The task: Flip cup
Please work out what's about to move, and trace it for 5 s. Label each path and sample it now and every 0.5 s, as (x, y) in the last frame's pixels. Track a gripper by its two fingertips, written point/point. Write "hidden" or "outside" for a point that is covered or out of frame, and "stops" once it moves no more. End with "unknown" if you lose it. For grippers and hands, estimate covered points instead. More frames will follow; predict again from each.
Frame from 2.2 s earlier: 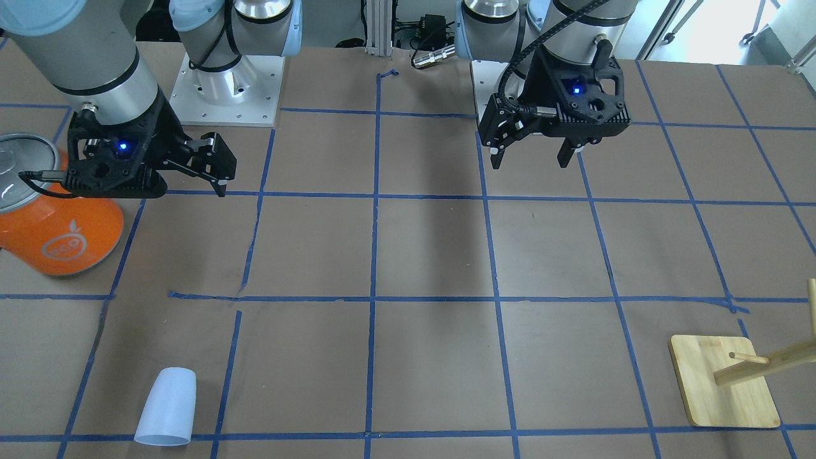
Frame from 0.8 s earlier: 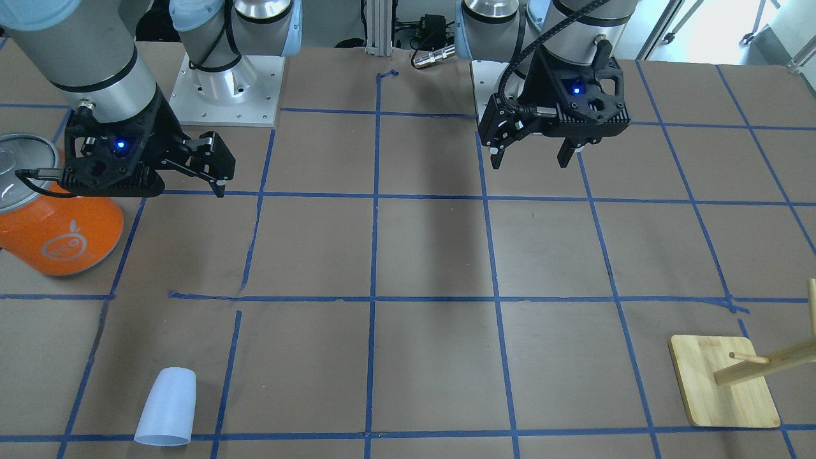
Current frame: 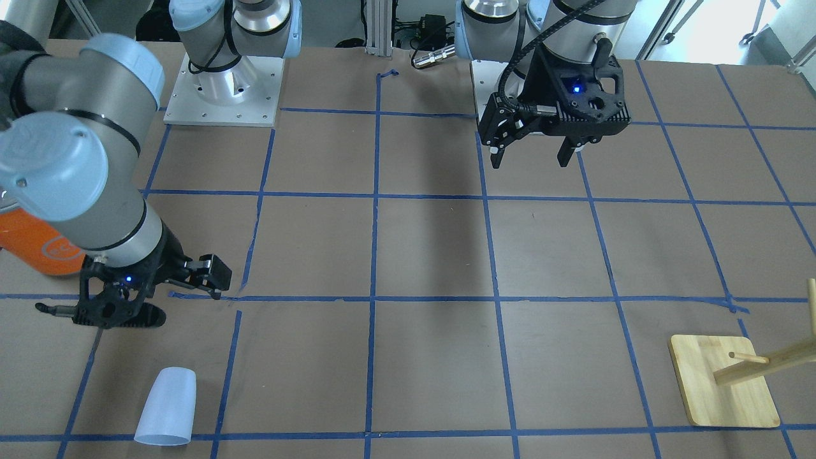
light blue cup: (167, 407) (167, 407) (167, 407) (167, 407) (175, 408) (256, 385) (338, 362) (415, 340) (420, 336) stops
robot's left gripper: (557, 165)/(496, 167) (557, 165)/(496, 167) (557, 165)/(496, 167) (557, 165)/(496, 167) (557, 165)/(496, 167) (557, 165)/(496, 167) (562, 172)/(500, 174) (583, 181)/(523, 187) (605, 226)/(548, 230) (591, 272)/(544, 267) (559, 289)/(525, 276)
robot's right gripper: (218, 290)/(156, 288) (194, 363)/(137, 359) (194, 403)/(140, 398) (196, 418)/(145, 412) (196, 424)/(151, 420) (280, 414)/(231, 426) (381, 364)/(350, 394) (421, 331)/(413, 365) (428, 322)/(427, 356) (427, 312)/(428, 346) (432, 306)/(432, 343)

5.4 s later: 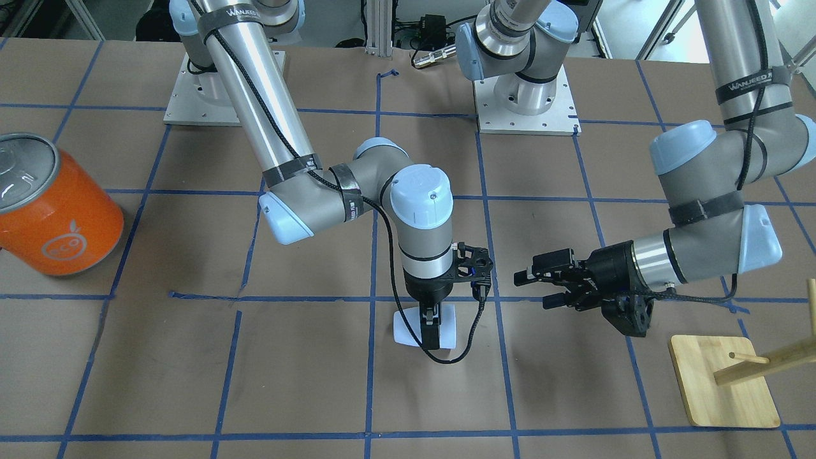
light blue cup: (425, 328) (425, 323) (426, 319) (425, 320) (424, 322) (455, 335) (530, 358) (566, 364) (588, 366) stops
robot's left gripper: (541, 302)/(514, 281) (507, 316)/(490, 292) (465, 324)/(452, 301) (441, 328)/(432, 309) (431, 320)/(430, 318) (444, 324)/(443, 323) (521, 358)/(519, 358) (567, 365)/(564, 365) (568, 370)/(564, 370) (568, 366)/(565, 366) (573, 365)/(565, 364)
robot's right gripper: (433, 303)/(432, 345) (393, 299)/(377, 344) (278, 281)/(223, 317) (209, 257)/(141, 267) (205, 262)/(137, 262) (203, 249)/(134, 246) (202, 245)/(133, 243) (205, 245)/(137, 242) stops

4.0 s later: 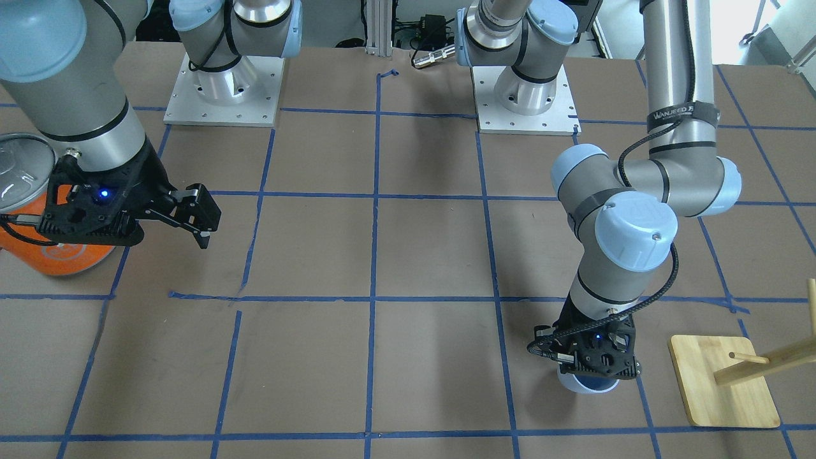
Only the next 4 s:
robot's left gripper: (567, 370)/(564, 370) (568, 366)/(565, 366) (573, 365)/(565, 364) (600, 356)/(550, 351) (618, 297)/(555, 289) (616, 197)/(551, 188) (595, 141)/(534, 134) (597, 148)/(535, 148) (614, 168)/(548, 171)
robot's right gripper: (204, 244)/(137, 242) (204, 244)/(137, 242) (208, 244)/(141, 242) (209, 246)/(143, 244) (209, 250)/(143, 248) (209, 209)/(143, 207) (217, 174)/(152, 172) stops

